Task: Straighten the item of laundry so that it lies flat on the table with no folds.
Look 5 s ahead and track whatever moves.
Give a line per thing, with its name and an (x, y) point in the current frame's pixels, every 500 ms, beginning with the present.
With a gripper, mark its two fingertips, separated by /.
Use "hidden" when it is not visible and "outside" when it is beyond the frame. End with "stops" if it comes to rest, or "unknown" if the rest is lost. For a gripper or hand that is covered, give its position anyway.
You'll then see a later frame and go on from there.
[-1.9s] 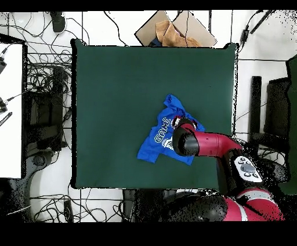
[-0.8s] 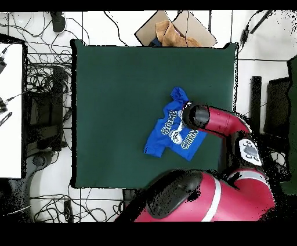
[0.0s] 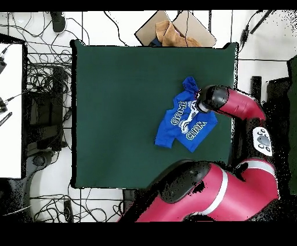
gripper: (203, 101)/(203, 101) (206, 98)/(206, 98) (205, 96)/(206, 96) (202, 91)/(208, 95) (198, 81)/(205, 85) (191, 71)/(199, 76) (184, 69)/(192, 74) (176, 83)/(183, 87) (170, 98)/(176, 102) (168, 102)/(175, 106) (170, 101)/(176, 105)

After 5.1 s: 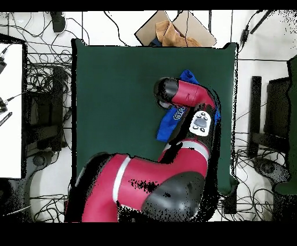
blue printed T-shirt: (189, 112) (188, 111) (188, 111) (188, 111) (188, 110) (186, 109) (176, 104) (154, 96) (135, 90) (124, 90) (124, 90)
gripper: (170, 101)/(176, 104) (170, 101)/(177, 104) (172, 100)/(179, 104) (177, 100)/(178, 101) (180, 99)/(180, 99) (172, 97)/(172, 97) (151, 92)/(151, 92) (124, 87)/(124, 87) (105, 81)/(105, 81) (95, 83)/(99, 88) (108, 89)/(113, 97)

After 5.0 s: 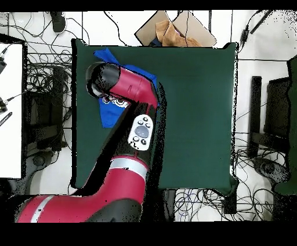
gripper: (108, 89)/(113, 96) (141, 84)/(147, 92) (166, 74)/(171, 81) (173, 75)/(178, 82) (171, 82)/(175, 89) (171, 79)/(176, 87) (169, 78)/(173, 86) (162, 81)/(167, 89) (157, 85)/(161, 92) (153, 91)/(158, 98) (148, 93)/(153, 100)

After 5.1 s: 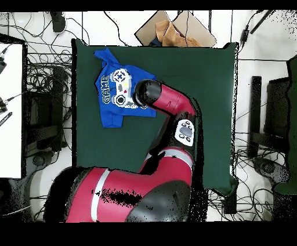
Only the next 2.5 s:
blue printed T-shirt: (124, 90) (125, 89) (125, 89) (127, 89) (138, 91) (160, 100)
gripper: (148, 94)/(152, 101) (147, 95)/(150, 99) (148, 96)/(148, 96) (150, 96)/(150, 96) (170, 98)/(170, 98) (194, 116)/(194, 116)

